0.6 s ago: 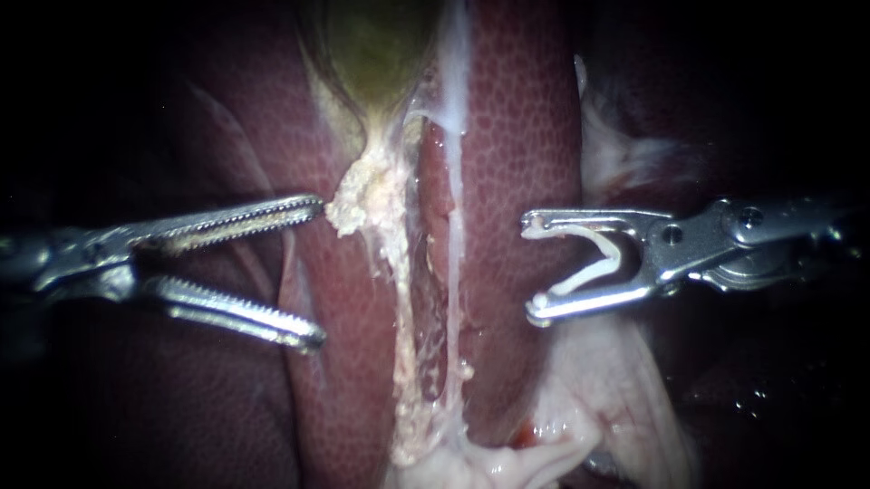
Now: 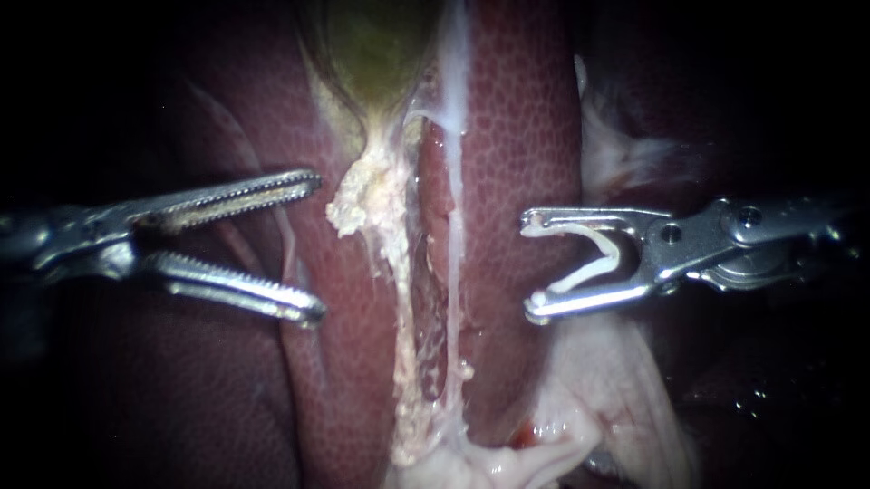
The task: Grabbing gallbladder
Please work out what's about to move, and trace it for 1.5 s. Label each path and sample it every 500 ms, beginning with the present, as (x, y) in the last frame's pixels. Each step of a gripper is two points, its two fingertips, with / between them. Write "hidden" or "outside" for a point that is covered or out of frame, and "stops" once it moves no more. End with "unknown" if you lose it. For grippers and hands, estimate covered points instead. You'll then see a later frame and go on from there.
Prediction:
left gripper: (318, 179)/(322, 314) (362, 168)/(370, 262) (378, 189)/(382, 200) (341, 177)/(346, 187)

